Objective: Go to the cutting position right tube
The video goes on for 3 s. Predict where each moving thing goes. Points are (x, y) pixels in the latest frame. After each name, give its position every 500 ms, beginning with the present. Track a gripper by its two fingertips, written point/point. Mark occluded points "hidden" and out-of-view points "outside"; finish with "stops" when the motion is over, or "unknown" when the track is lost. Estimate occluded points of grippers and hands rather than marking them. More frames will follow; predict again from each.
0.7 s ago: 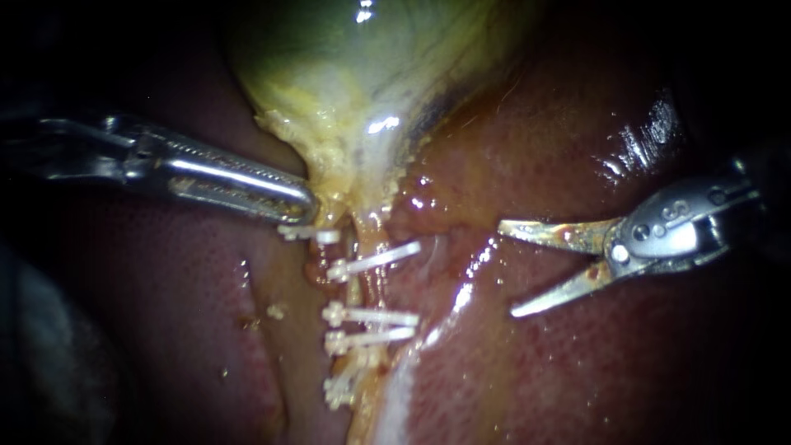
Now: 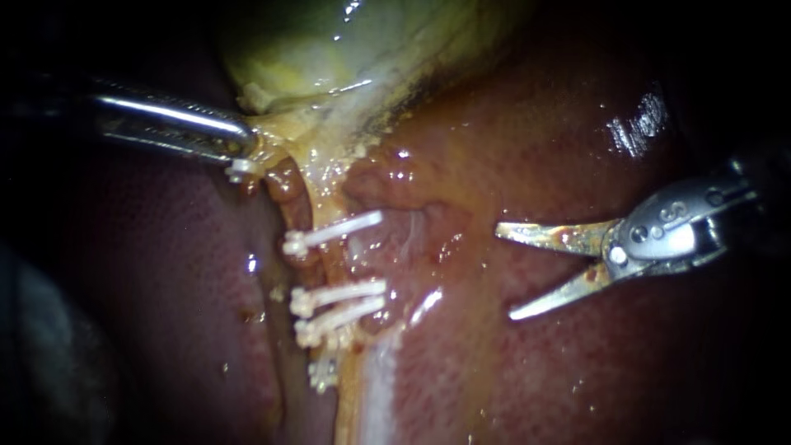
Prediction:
pale duct with white clips: (341, 278) (341, 278) (341, 278) (337, 279) (334, 281) (325, 292) (328, 294)
right gripper: (497, 230)/(510, 316) (433, 225)/(424, 302) (352, 247)/(335, 313) (302, 242)/(292, 305) (252, 236)/(248, 298) (232, 260)/(236, 326) (222, 260)/(230, 331)

